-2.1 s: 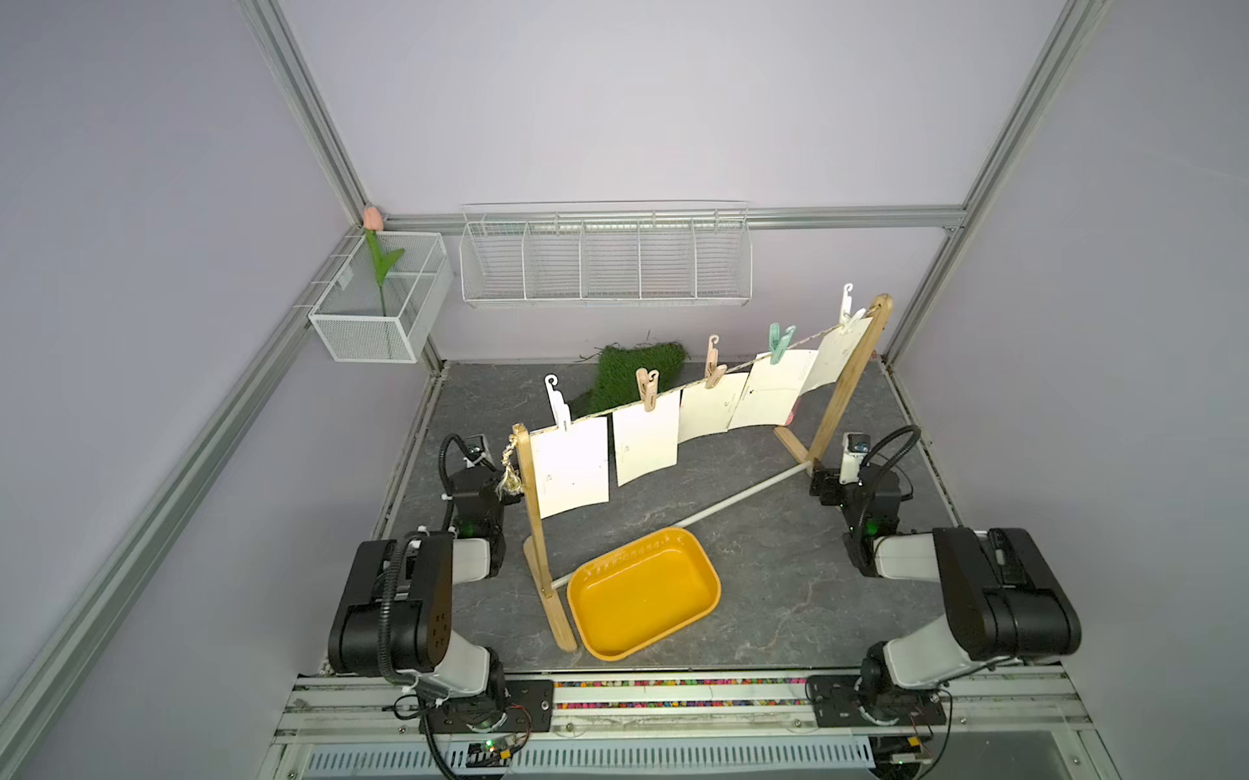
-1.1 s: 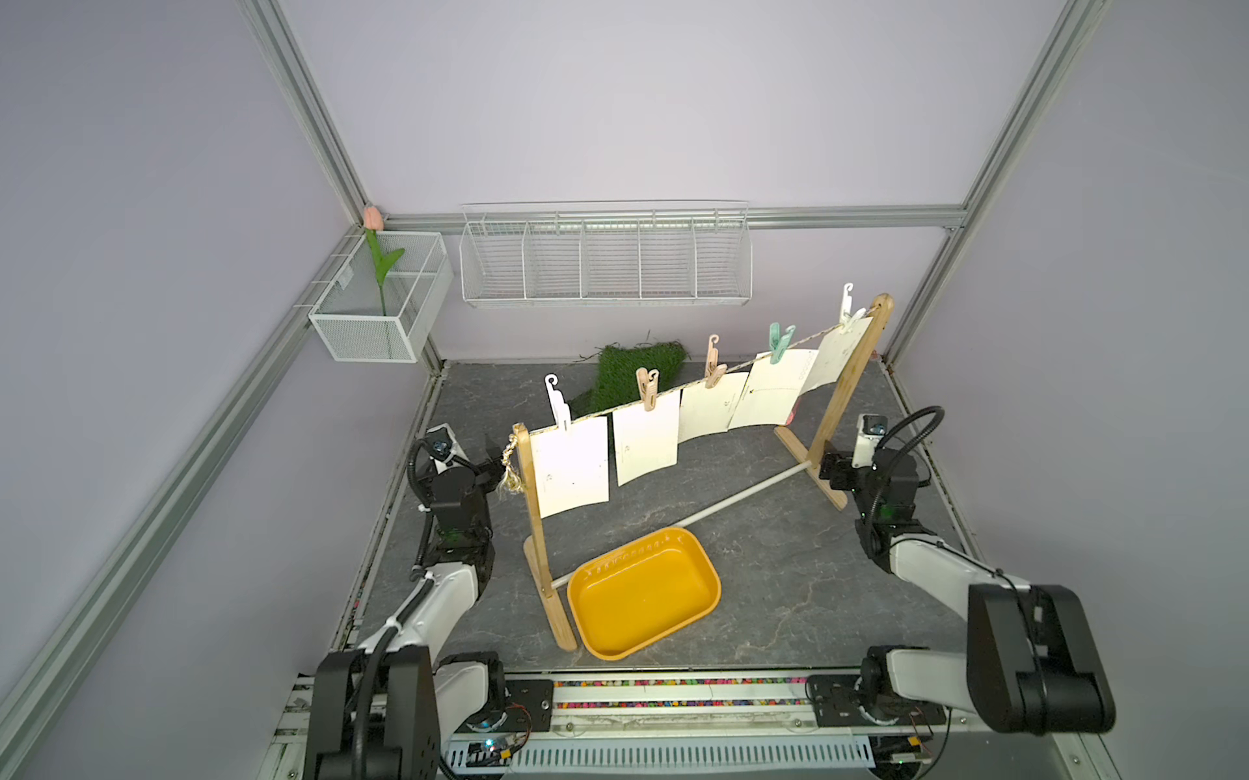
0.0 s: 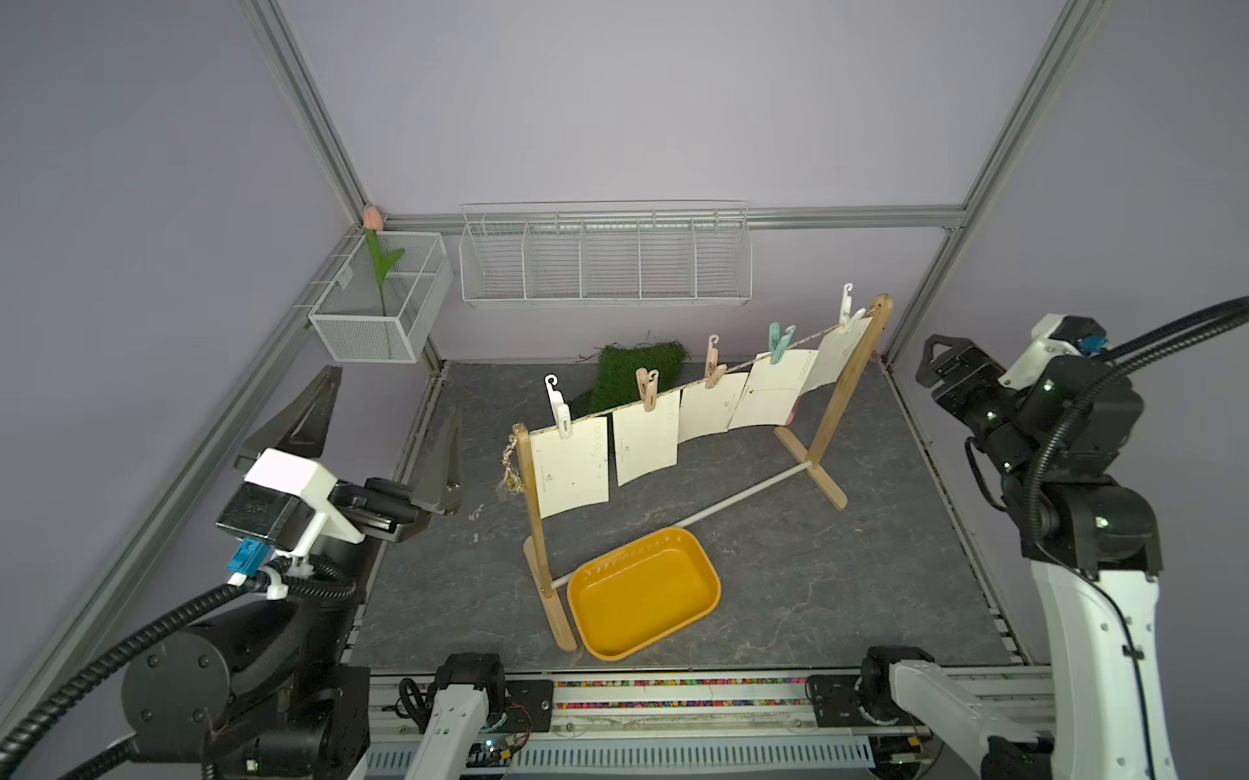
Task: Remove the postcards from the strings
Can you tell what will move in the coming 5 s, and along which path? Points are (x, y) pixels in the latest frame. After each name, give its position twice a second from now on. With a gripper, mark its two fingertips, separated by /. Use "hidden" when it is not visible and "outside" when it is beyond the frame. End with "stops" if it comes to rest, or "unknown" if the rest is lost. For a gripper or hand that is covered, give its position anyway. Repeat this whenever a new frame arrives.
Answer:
cream postcard: (773, 388) (773, 388) (773, 388) (773, 388) (771, 383) (769, 375) (770, 373) (771, 374) (769, 372) (763, 365) (762, 363)
robot's left gripper: (340, 364)/(454, 399) (611, 324)/(655, 400) (737, 387)/(757, 477) (817, 412)/(841, 471) (801, 359)/(840, 409) (789, 346)/(826, 390) (803, 348)/(828, 381) (811, 357)/(826, 378) (816, 358)/(818, 362) (806, 347)/(807, 350) (801, 342)/(802, 344)
robot's right gripper: (928, 338)/(971, 372) (916, 286)/(933, 336) (906, 274)/(908, 330) (872, 274)/(877, 330) (866, 276)/(871, 332) (856, 280)/(863, 335) (852, 278)/(860, 334) (853, 276)/(860, 331) (853, 275)/(860, 331) (849, 290)/(861, 344) (848, 301)/(858, 342)

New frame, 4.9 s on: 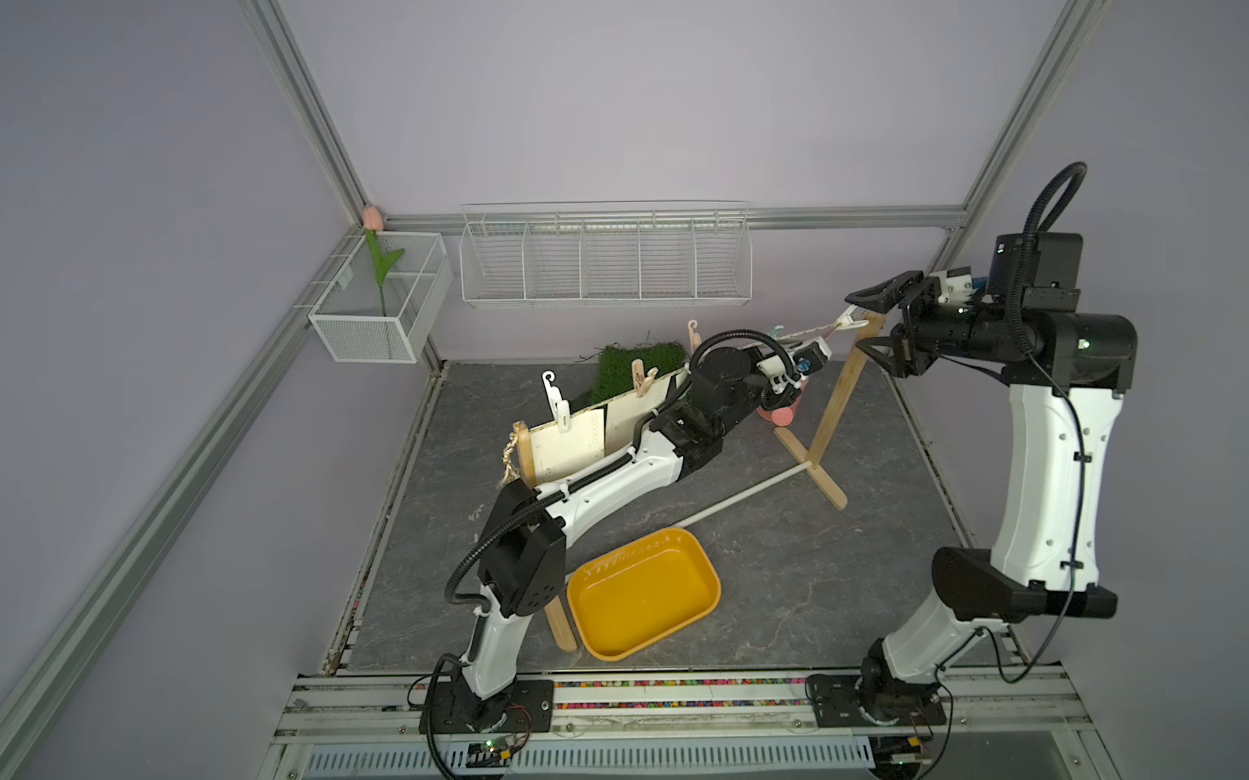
cream postcard: (820, 337) (818, 333) (820, 333) (820, 335) (814, 343) (815, 343) (810, 341) (810, 337) (808, 335) (808, 344) (810, 374)
robot's left gripper: (803, 344)/(804, 346) (798, 335)/(800, 337) (798, 335)/(799, 337) (800, 349)/(800, 351) (802, 352)/(803, 354) (800, 349)/(801, 351) (795, 345)/(796, 347) (794, 338)/(795, 340) (792, 336)/(793, 337) (792, 339)/(793, 341) (799, 378)/(800, 379)
robot's right gripper: (848, 299)/(858, 341) (847, 314)/(857, 344) (849, 324)/(854, 339) (849, 331)/(854, 344) (849, 320)/(864, 359) (849, 302)/(861, 346) (845, 293)/(853, 334) (841, 306)/(847, 329) (842, 313)/(845, 327) (846, 313)/(850, 326) (859, 323)/(862, 335)

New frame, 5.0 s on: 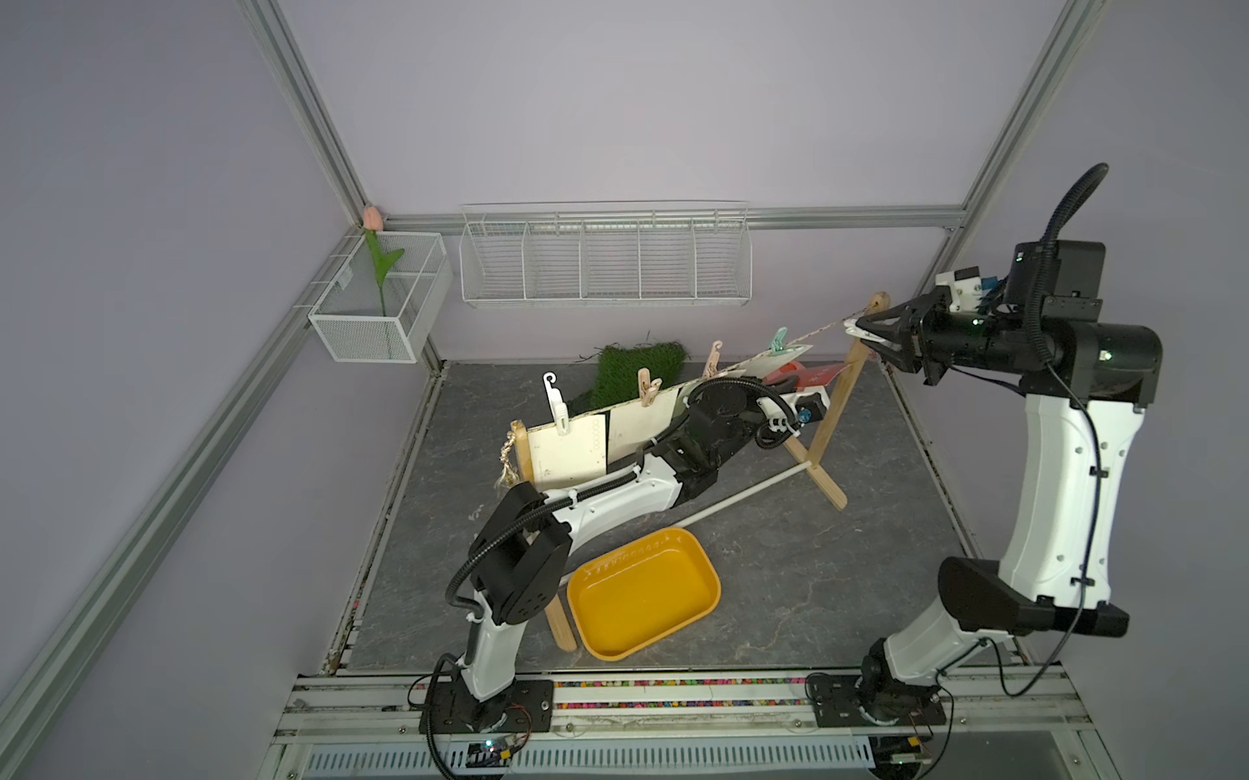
white clothespin: (865, 330) (880, 341) (843, 408) (748, 503) (681, 546) (680, 572) (677, 573) hidden hidden (677, 573) (677, 573)
cream postcard: (810, 374) (837, 474) (755, 519) (641, 523) (599, 518) (611, 513) (682, 516) (779, 540) (835, 563) (840, 558) (826, 536)
robot's left gripper: (799, 377)/(800, 379) (822, 470)/(822, 472) (724, 519)/(725, 522) (616, 526)/(618, 530) (589, 522)/(590, 525) (592, 516)/(594, 519) (658, 521)/(659, 524) (754, 542)/(755, 545) (824, 568)/(825, 570) (824, 553)/(824, 555) (820, 540)/(821, 542)
robot's right gripper: (859, 323)/(862, 335) (875, 336)/(880, 346) (834, 405)/(841, 411) (731, 509)/(740, 508) (668, 541)/(678, 538) (672, 537)/(695, 530) (759, 497)/(791, 487) (900, 444)/(938, 441) (939, 413)/(973, 412) (975, 405)/(1011, 411) (968, 414)/(1009, 420)

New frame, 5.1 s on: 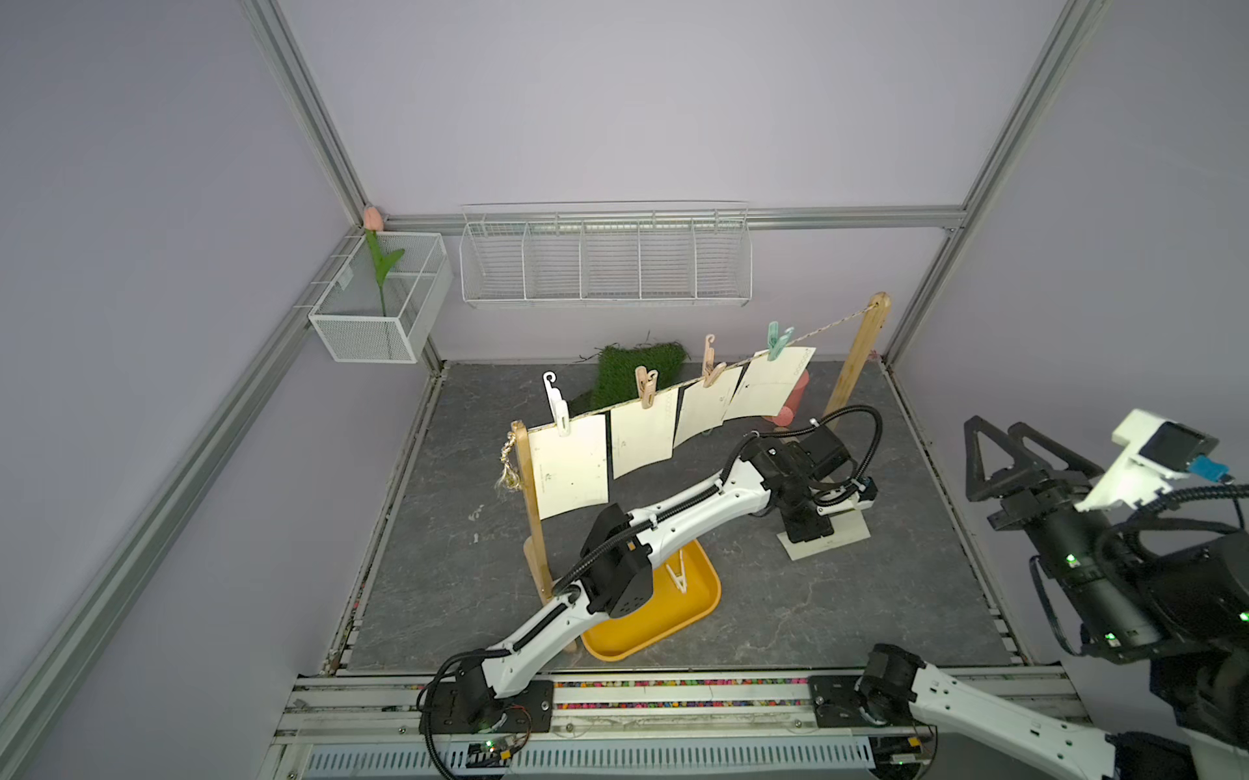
cream postcard: (822, 530) (808, 564) (777, 612) (768, 607) stops
robot's left gripper: (821, 532)/(821, 534) (807, 560)/(808, 562) (775, 606)/(775, 608) (765, 605)/(765, 606) (762, 597)/(763, 601) (761, 588)/(762, 597) (760, 570)/(761, 588) (775, 568)/(775, 590) (753, 552)/(759, 586) (738, 485)/(756, 521) (746, 433)/(769, 465)
robot's right gripper: (968, 418)/(1009, 424) (958, 421)/(1002, 426) (947, 422)/(994, 428) (940, 421)/(987, 426) (932, 421)/(981, 426) (933, 419)/(982, 424) (930, 419)/(980, 424) (905, 422)/(967, 412) (774, 387)/(826, 350) (807, 339)/(840, 350) (808, 332)/(825, 368)

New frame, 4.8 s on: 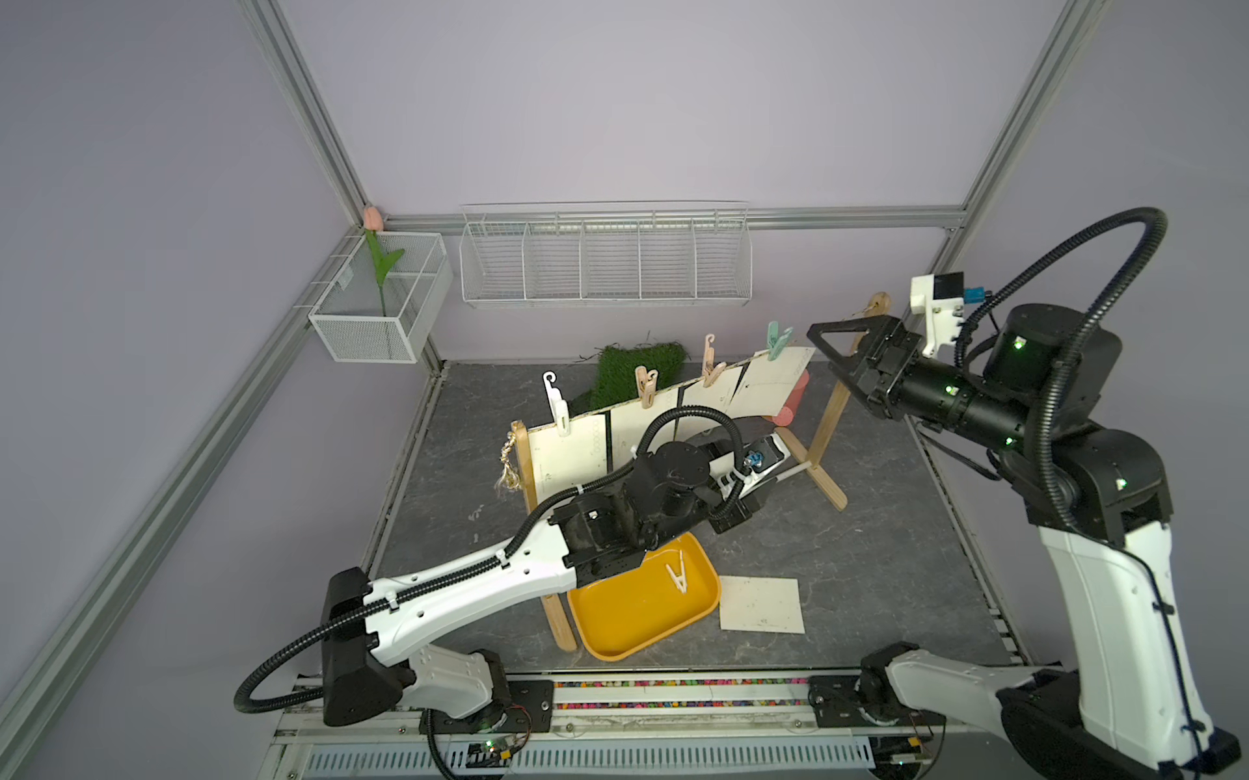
robot's left gripper: (750, 445)/(772, 478) (733, 410)/(761, 443) (726, 396)/(756, 428) (733, 396)/(759, 422) (725, 389)/(750, 413) (731, 389)/(749, 408) (741, 395)/(748, 404) (747, 394)/(748, 397) (746, 384)/(748, 386) stops
robot's right gripper: (809, 330)/(829, 361) (809, 334)/(824, 375) (815, 344)/(830, 381) (818, 347)/(833, 381) (820, 350)/(836, 383) (825, 353)/(841, 385) (812, 346)/(829, 381) (801, 341)/(818, 380) (793, 338)/(810, 385) (785, 330)/(798, 372) (774, 336)/(789, 372)

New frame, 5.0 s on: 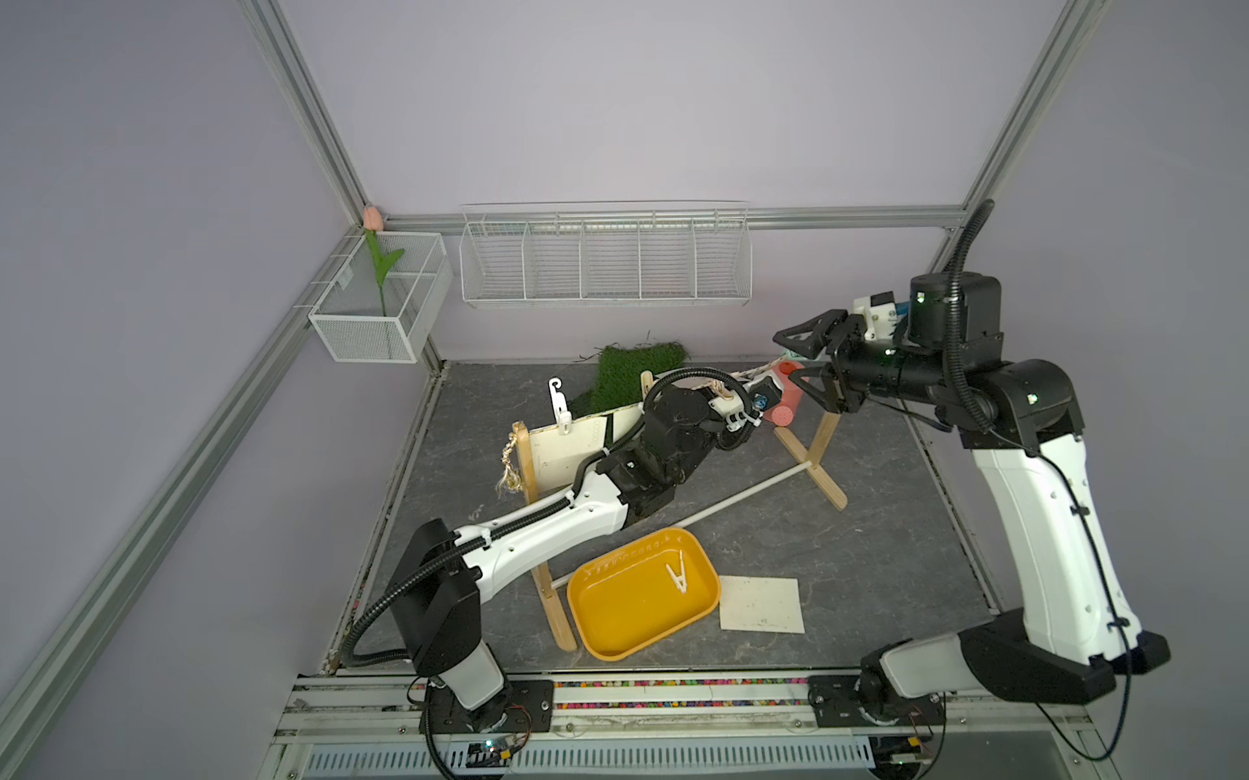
teal clothespin: (794, 357) (794, 357) (796, 359) (799, 356) (805, 355) (820, 363) (837, 381) (856, 410) (818, 449) (723, 509) (653, 565)
cream postcard: (763, 374) (763, 374) (763, 374) (763, 374) (764, 376) (767, 383) (785, 400) (774, 432) (654, 455) (588, 463) (581, 465)
robot's left gripper: (746, 378)/(748, 379) (746, 376)/(747, 378) (746, 376)/(747, 378) (746, 376)/(747, 378) (746, 375)/(748, 376) (747, 388)/(748, 390) (755, 407)/(756, 409) (739, 455)/(740, 457) (605, 477)/(607, 480) (576, 486)/(578, 489) (569, 487)/(571, 490)
robot's right gripper: (775, 337)/(789, 373) (779, 336)/(793, 369) (783, 341)/(794, 365) (786, 350)/(793, 365) (796, 353)/(801, 364) (817, 357)/(822, 368) (829, 375)/(833, 385) (844, 417)/(849, 428) (818, 440)/(823, 445) (709, 526)/(717, 523) (637, 571)/(647, 565)

